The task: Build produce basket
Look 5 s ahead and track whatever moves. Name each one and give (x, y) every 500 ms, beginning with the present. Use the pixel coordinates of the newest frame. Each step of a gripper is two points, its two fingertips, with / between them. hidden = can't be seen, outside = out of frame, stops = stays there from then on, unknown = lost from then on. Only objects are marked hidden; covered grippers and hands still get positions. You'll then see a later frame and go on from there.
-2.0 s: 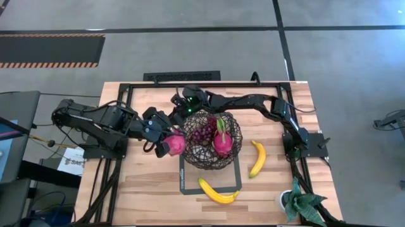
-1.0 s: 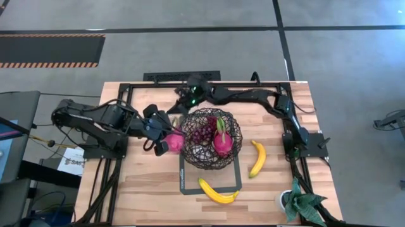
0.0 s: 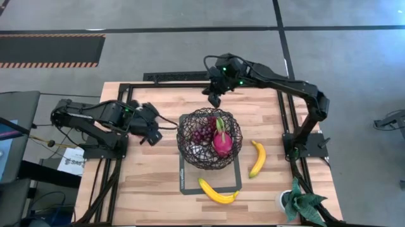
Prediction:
robot's left gripper: (154, 121)/(155, 122) (144, 121)/(145, 121) (145, 118)/(146, 119) (140, 113)/(144, 116) (143, 119)/(147, 123) (147, 119)/(151, 122) (152, 120)/(153, 120) (152, 119)/(153, 120) (155, 118)/(155, 118) (147, 116)/(147, 116) (146, 121)/(149, 124)
robot's right gripper: (202, 93)/(202, 92) (214, 85)/(214, 85) (232, 79)/(232, 78) (233, 86)/(235, 81) (233, 87)/(236, 80) (233, 87)/(236, 80) (233, 87)/(236, 80) (233, 87)/(236, 80) (233, 87)/(236, 80) (233, 86)/(235, 80) (232, 90)/(234, 83)

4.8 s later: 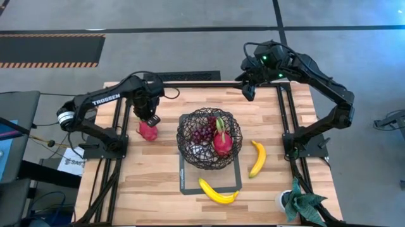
pink dragon fruit: (147, 127) (147, 127) (150, 128) (154, 128) (154, 130) (153, 131) (153, 131) (153, 131) (152, 131) (153, 130) (159, 125)
robot's left gripper: (146, 121)/(147, 122) (147, 118)/(152, 123) (144, 123)/(149, 128) (151, 123)/(156, 127) (161, 118)/(165, 122) (154, 120)/(159, 124) (154, 125)/(158, 129) (153, 125)/(158, 129) (155, 126)/(159, 131) (157, 129)/(157, 129) (166, 114)/(166, 114)

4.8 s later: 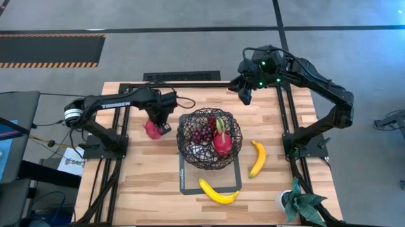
pink dragon fruit: (154, 127) (166, 123) (179, 119) (196, 127) (202, 143) (201, 145) (200, 147) stops
robot's left gripper: (161, 124)/(161, 124) (171, 105)/(171, 105) (181, 116)/(181, 116) (200, 127)/(200, 127) (207, 144)/(207, 144) (208, 143)/(208, 144) (206, 137)/(206, 141) (186, 108)/(188, 114) (154, 81)/(157, 86) (146, 77)/(149, 82) (146, 78)/(150, 82)
robot's right gripper: (228, 90)/(230, 83) (230, 79)/(232, 74) (228, 71)/(230, 69) (237, 71)/(239, 69) (243, 71)/(244, 69) (244, 75)/(245, 72) (254, 81)/(256, 79) (259, 107)/(261, 106) (260, 133)/(263, 132) (254, 147)/(262, 143) (254, 147)/(261, 142)

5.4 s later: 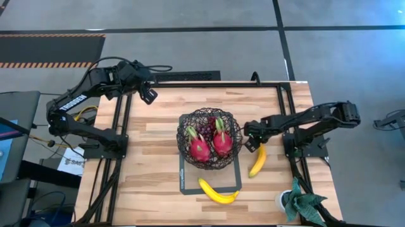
yellow banana: (259, 160) (259, 157) (258, 146) (243, 126) (227, 130) (214, 143) (213, 147) stops
robot's left gripper: (145, 79)/(149, 83) (143, 80)/(148, 84) (141, 82)/(145, 86) (141, 82)/(145, 86) (141, 82)/(145, 86) (141, 82)/(145, 86) (141, 82)/(145, 86) (141, 82)/(145, 86) (141, 82)/(145, 86) (141, 82)/(145, 87) (145, 87)/(148, 92)
robot's right gripper: (252, 145)/(259, 140) (256, 143)/(257, 143) (259, 138)/(260, 138) (242, 96)/(243, 95) (215, 106)/(215, 106) (200, 126)/(200, 126) (197, 132)/(197, 131) (202, 137)/(202, 130) (208, 126)/(210, 116) (219, 155)/(224, 147) (236, 189)/(244, 183)

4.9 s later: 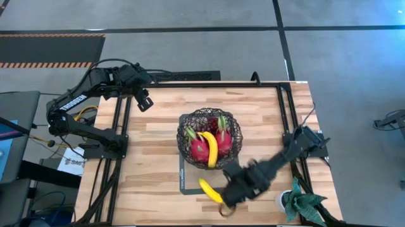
yellow banana: (216, 194) (216, 194) (216, 194) (216, 194) (213, 196) (212, 196) (213, 196) (213, 196) (213, 196) (213, 196) (208, 192)
robot's left gripper: (144, 86)/(147, 91) (146, 91)/(149, 96) (147, 91)/(149, 96) (147, 90)/(149, 96) (147, 90)/(149, 96) (147, 91)/(149, 96) (146, 92)/(148, 97) (144, 93)/(147, 98) (145, 95)/(148, 99) stops
robot's right gripper: (233, 183)/(240, 176) (233, 198)/(243, 198) (229, 191)/(236, 193) (237, 195)/(245, 197) (229, 197)/(237, 199) (234, 193)/(239, 188) (243, 199)/(243, 191) (234, 200)/(232, 194) (235, 202)/(233, 196) (234, 202)/(232, 196) (226, 201)/(226, 200)

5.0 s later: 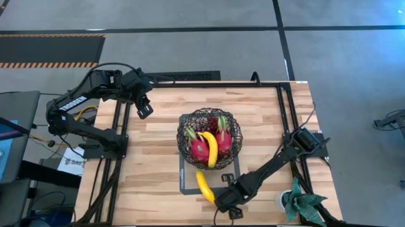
yellow banana: (208, 192) (182, 160) (190, 120) (198, 122) (195, 124) (192, 126) stops
robot's left gripper: (146, 97)/(149, 101) (146, 96)/(149, 101) (145, 97)/(148, 102) (145, 97)/(148, 102) (145, 97)/(148, 102) (145, 97)/(148, 102) (145, 97)/(148, 102) (147, 102)/(147, 103) (130, 100)/(130, 100) (147, 112)/(147, 112) (168, 125)/(168, 125)
robot's right gripper: (226, 201)/(226, 200) (200, 176)/(200, 176) (201, 136)/(201, 135) (201, 141)/(201, 141) (190, 139)/(190, 139) (189, 141)/(190, 141) (186, 144)/(191, 141) (198, 129)/(199, 128) (248, 87)/(248, 87) (283, 94)/(283, 94) (273, 129)/(273, 129)

